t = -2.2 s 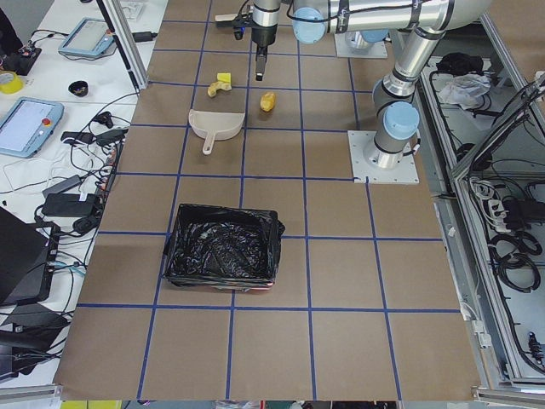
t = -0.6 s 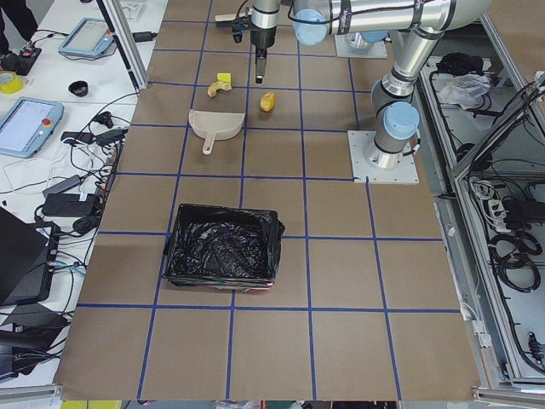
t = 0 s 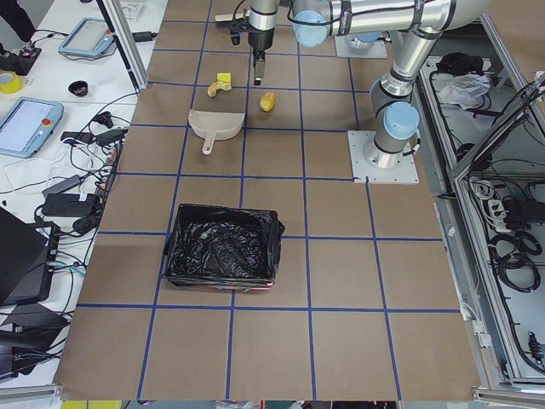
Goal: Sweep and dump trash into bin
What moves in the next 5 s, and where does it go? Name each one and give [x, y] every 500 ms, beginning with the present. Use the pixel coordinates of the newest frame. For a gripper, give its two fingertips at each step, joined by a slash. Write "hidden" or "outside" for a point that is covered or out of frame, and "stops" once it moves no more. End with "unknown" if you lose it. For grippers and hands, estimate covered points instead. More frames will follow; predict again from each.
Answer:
robot's left gripper: [257, 86]/[255, 70] [257, 90]/[253, 73] [257, 90]/[253, 74] [256, 90]/[252, 74] [255, 91]/[251, 74] [254, 92]/[249, 75] [243, 94]/[230, 79] [231, 105]/[210, 93] [220, 117]/[196, 110] [220, 134]/[195, 131] [226, 141]/[204, 141]
robot's right gripper: outside outside outside outside [258, 2]/outside [258, 6]/outside [259, 15]/[255, 5] [259, 18]/[256, 8] [260, 20]/[257, 10] stops

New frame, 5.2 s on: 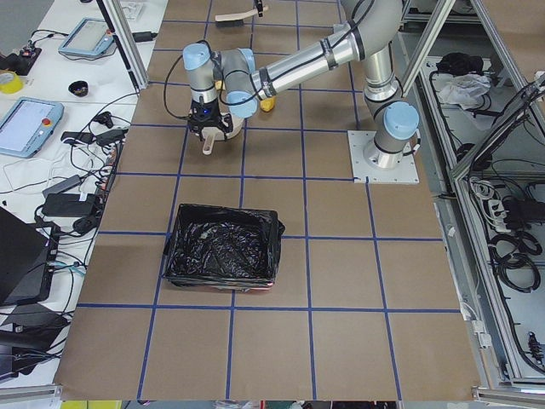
beige dustpan: [215, 128] [215, 128] [215, 128] [215, 127] [215, 126] [214, 124] [214, 122] [214, 120] [215, 117] stops
beige hand brush: [237, 17] [237, 17] [237, 17] [237, 16] [236, 13] [234, 10] [234, 13] [234, 18] [233, 24] [231, 31] [230, 38]
robot's left gripper: [225, 141]/[203, 141] [219, 145]/[197, 146] [214, 149]/[194, 151] [214, 152]/[196, 153] [211, 152]/[200, 152] [209, 150]/[201, 150] [208, 145]/[199, 145] [208, 142]/[199, 143] [208, 138]/[200, 138] stops
robot's right gripper: [260, 19]/[259, 13] [260, 19]/[258, 13] [260, 18]/[259, 14] [260, 18]/[259, 15] [259, 14]/[258, 11] [259, 10]/[258, 6] [258, 13]/[257, 10] [257, 20]/[256, 17] [259, 26]/[259, 23] [262, 32]/[262, 29] [257, 44]/[257, 41]

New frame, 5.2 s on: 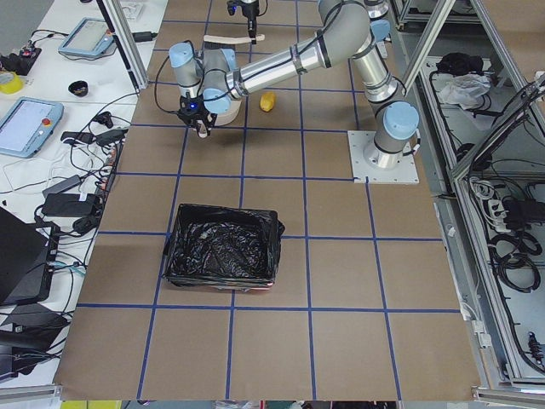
beige hand brush: [229, 41] [228, 50] [228, 59] [227, 66] hidden hidden hidden hidden hidden hidden hidden
robot's right gripper: [254, 47]/[255, 44] [247, 57]/[247, 54] [250, 68]/[251, 65] [256, 69]/[257, 66] [259, 73]/[260, 69] [258, 81]/[259, 77] [256, 87]/[257, 84] [255, 92]/[256, 89] [253, 95]/[254, 92] [255, 91]/[256, 88] [257, 79]/[258, 76]

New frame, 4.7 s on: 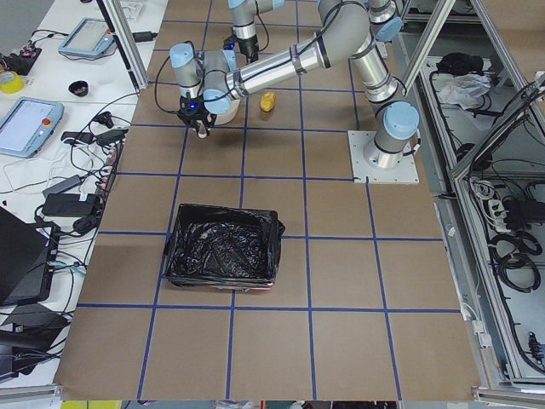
beige dustpan: [214, 113] [220, 113] [226, 113] [233, 115] [240, 117] [247, 119] [254, 122] [260, 124] [264, 125] [267, 126] [269, 126]
yellow sponge: hidden hidden [230, 105] [236, 107] [243, 110] [251, 112] [254, 114] [256, 116] [258, 117] [261, 119] [264, 121]
robot's left gripper: [208, 135]/[200, 136] [208, 131]/[200, 131] [214, 125]/[205, 125] [216, 125]/[207, 125] [220, 128]/[211, 127] [231, 124]/[223, 124] [239, 129]/[230, 128] [247, 137]/[238, 136] [248, 146]/[239, 145] [249, 149]/[241, 148] [256, 150]/[248, 148]
robot's right gripper: [256, 85]/[258, 82] [261, 72]/[262, 69] [280, 63]/[280, 60] [298, 62]/[297, 58] [305, 66]/[305, 63] [309, 70]/[309, 66] [309, 74]/[309, 70] [309, 81]/[310, 77] [309, 86]/[309, 83] [309, 88]/[310, 85] [308, 94]/[309, 90]

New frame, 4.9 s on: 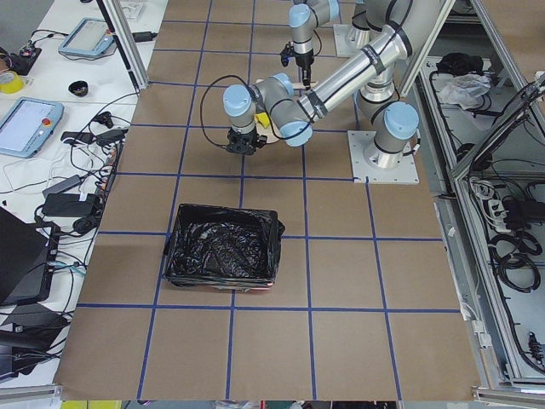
beige dustpan: [269, 126] [269, 127] [269, 128] [268, 129] [268, 129] [266, 130] [264, 132] [263, 134] [261, 135] stops
beige hand brush: [284, 89] hidden hidden hidden hidden hidden hidden [256, 62] [249, 43] [242, 29] [235, 14]
yellow sponge: [264, 120] [265, 123] [266, 126] [267, 128] [267, 130] [266, 131] [264, 132] [263, 134] [261, 135] stops
robot's left gripper: [255, 150]/[246, 149] [258, 149]/[250, 148] [259, 151]/[251, 150] [260, 152]/[252, 151] [259, 152]/[251, 152] [258, 156]/[250, 155] [257, 158]/[249, 157] [256, 160]/[247, 160] [254, 164]/[246, 164] stops
robot's right gripper: [309, 92]/[309, 89] [306, 97]/[307, 94] [302, 109]/[303, 105] [298, 117]/[299, 114] [297, 117]/[298, 113] [300, 104]/[301, 100] [294, 90]/[294, 86] [285, 68]/[285, 64] [276, 48]/[276, 44] [265, 29]/[265, 25] [260, 16]/[260, 12]

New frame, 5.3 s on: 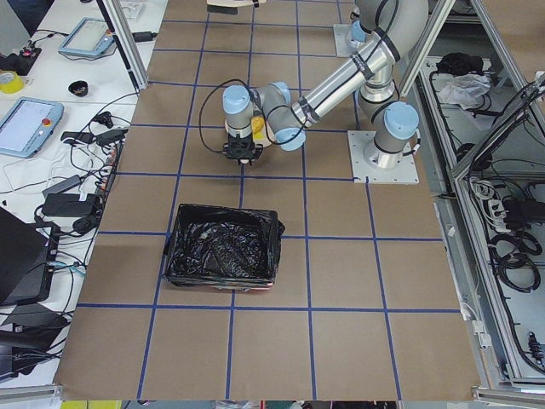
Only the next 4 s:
beige hand brush: [231, 5] [229, 7] [232, 11] [233, 13] [234, 15] stops
robot's left gripper: [250, 164]/[240, 164] [244, 162]/[241, 162] [247, 163]/[236, 163] [249, 163]/[234, 163] [247, 161]/[237, 160] [242, 161]/[234, 160] [239, 156]/[230, 155] [241, 158]/[233, 157] [241, 165]/[232, 164]
robot's right gripper: [257, 10]/[257, 6] [254, 12]/[254, 9] [255, 15]/[255, 12] [258, 19]/[258, 16] stops

